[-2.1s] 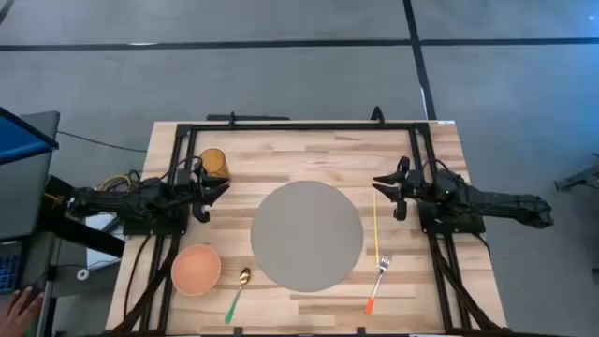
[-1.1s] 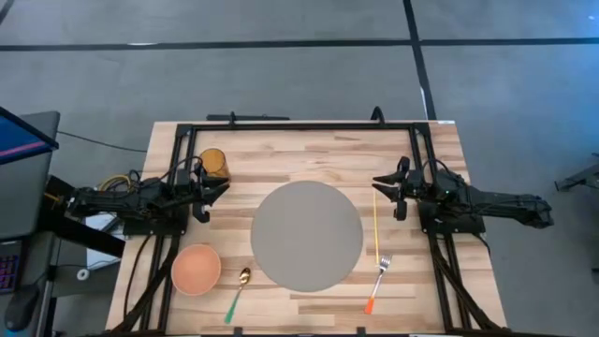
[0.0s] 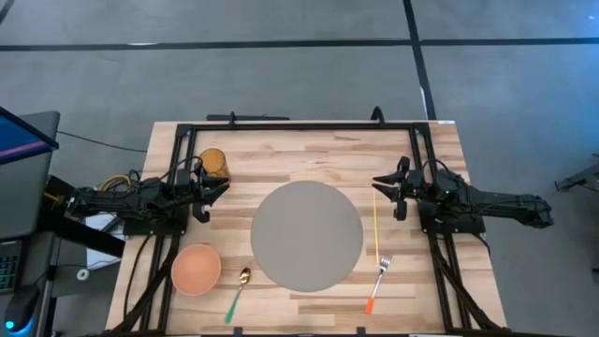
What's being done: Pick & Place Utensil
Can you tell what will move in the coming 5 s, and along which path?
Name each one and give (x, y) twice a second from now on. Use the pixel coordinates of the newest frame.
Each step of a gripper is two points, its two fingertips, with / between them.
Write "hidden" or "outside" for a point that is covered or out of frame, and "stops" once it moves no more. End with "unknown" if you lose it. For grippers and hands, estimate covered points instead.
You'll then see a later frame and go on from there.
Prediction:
robot's left gripper: (229, 180)/(230, 186) (229, 180)/(230, 186) (229, 180)/(230, 186) (228, 179)/(229, 185) (229, 182)/(228, 187) (230, 183)/(230, 189) (252, 180)/(252, 187) (247, 189)/(247, 196) (244, 189)/(245, 202) stops

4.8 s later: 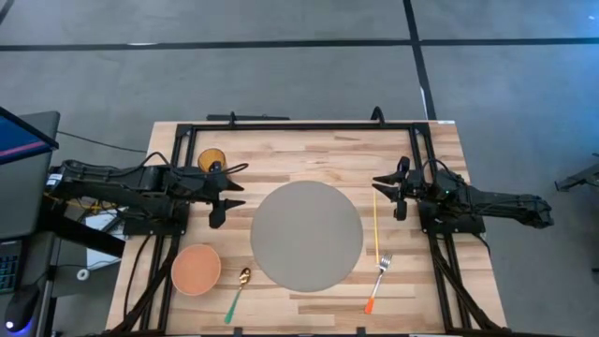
peach bowl: (196, 270) (196, 270) (196, 270) (196, 270) (196, 270) (196, 270) (198, 270) (218, 270) (254, 254) (272, 247) (290, 240)
robot's left gripper: (245, 190)/(245, 201) (244, 201)/(244, 211) (234, 222)/(233, 232) (242, 217)/(241, 227) (215, 235)/(215, 243) (205, 239)/(205, 247) (204, 245)/(205, 252) (216, 251)/(216, 252) (266, 233)/(266, 234) (295, 215)/(295, 215) (298, 217)/(298, 217)
robot's right gripper: (372, 184)/(373, 179) (372, 184)/(373, 179) (375, 178)/(376, 173) (380, 177)/(379, 168) (340, 194)/(340, 183) (338, 191)/(338, 181) (338, 191)/(338, 181) (338, 191)/(338, 181) (338, 190)/(338, 180) (337, 186)/(338, 175) (338, 182)/(339, 171)

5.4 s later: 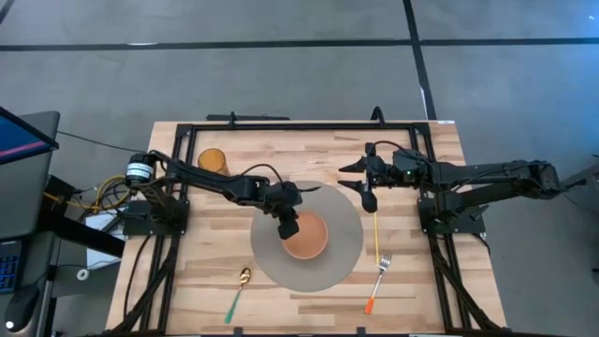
robot's left gripper: (297, 216)/(297, 218) (295, 220)/(296, 224) (295, 218)/(297, 222) (295, 207)/(296, 212) (273, 221)/(274, 225) (259, 224)/(261, 228) (252, 227)/(253, 231) (252, 228)/(253, 232) (253, 220)/(254, 225) (248, 223)/(249, 227) (243, 261)/(244, 265)
robot's right gripper: (338, 182)/(339, 171) (338, 181)/(339, 171) (338, 182)/(338, 171) (338, 182)/(338, 172) (338, 182)/(338, 172) (338, 183)/(338, 172) (336, 190)/(336, 181) (332, 219)/(331, 209) (342, 221)/(345, 211) (371, 215)/(378, 208) (360, 201)/(367, 194)

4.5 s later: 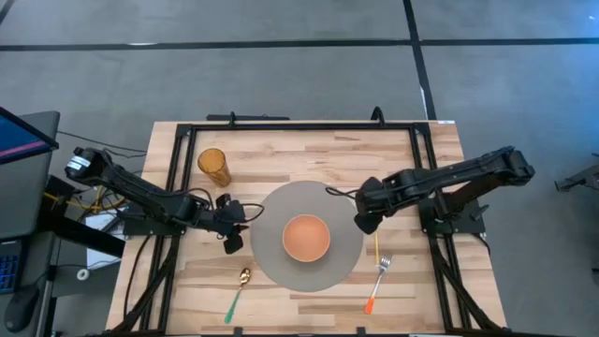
green-handled gold spoon: (238, 294) (238, 294) (238, 294) (238, 294) (238, 294) (238, 294) (236, 293) (240, 287) (264, 263) (291, 240) (291, 243)
robot's left gripper: (248, 223)/(249, 227) (243, 261)/(244, 265) (225, 282)/(227, 284) (237, 283)/(241, 287) (235, 289)/(244, 294) (235, 288)/(243, 293) (234, 288)/(240, 292) (243, 285)/(243, 285) (267, 249)/(267, 249) (295, 244)/(295, 243) (292, 242)/(292, 242)
robot's right gripper: (371, 215)/(378, 208) (360, 201)/(367, 194) (352, 194)/(358, 186) (350, 189)/(354, 180) (349, 180)/(353, 171) (349, 177)/(353, 169) (348, 181)/(352, 174) (348, 181)/(352, 174) (349, 181)/(352, 173) (351, 176)/(354, 168) (351, 176)/(354, 168)

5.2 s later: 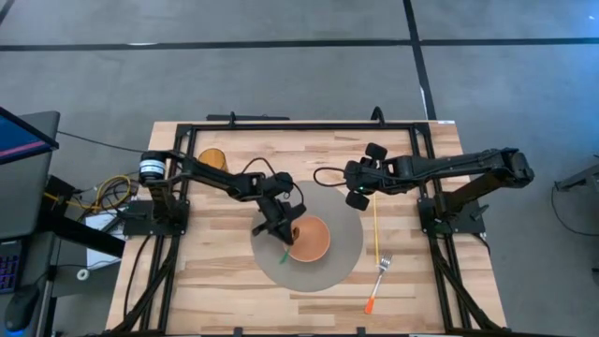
green-handled gold spoon: (290, 244) (308, 247) stops
robot's left gripper: (291, 245)/(291, 245) (290, 244)/(294, 243) (299, 229)/(301, 228) (289, 200)/(288, 203) (285, 197)/(284, 200) (286, 191)/(285, 194) (289, 158)/(290, 160) (289, 147)/(290, 150) stops
robot's right gripper: (350, 176)/(354, 168) (350, 176)/(353, 169) (348, 176)/(351, 168) (346, 179)/(350, 172) (370, 233)/(376, 229) (381, 269)/(389, 268) (362, 294)/(370, 294) (372, 291)/(378, 291) (373, 290)/(379, 290) stops

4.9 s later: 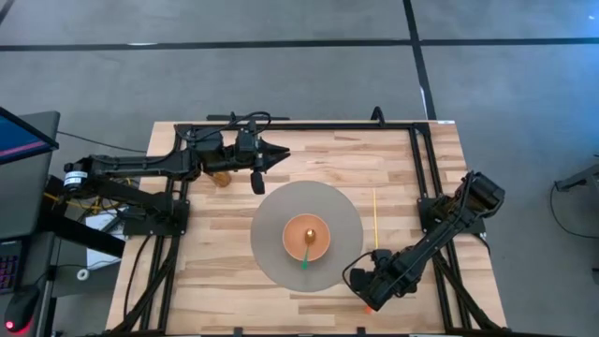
orange-handled fork: (378, 284) (378, 284) (380, 285) (375, 272) (348, 242) (326, 242) (330, 250) (318, 249) stops
robot's left gripper: (290, 150)/(290, 153) (290, 150)/(290, 153) (290, 150)/(290, 153) (290, 150)/(290, 153) (290, 150)/(290, 153) (288, 143)/(289, 146) (287, 140)/(288, 143) (287, 140)/(288, 143) (288, 141)/(288, 144) (260, 131)/(262, 133) (242, 134)/(247, 141)
robot's right gripper: (375, 287)/(382, 288) (377, 285)/(383, 286) (379, 283)/(379, 283) (381, 280)/(382, 280) (340, 237)/(340, 237) (330, 243)/(331, 243) (334, 252)/(334, 252) (326, 241)/(329, 240) (320, 230)/(322, 229) (350, 196)/(350, 192) (363, 163)/(364, 159)

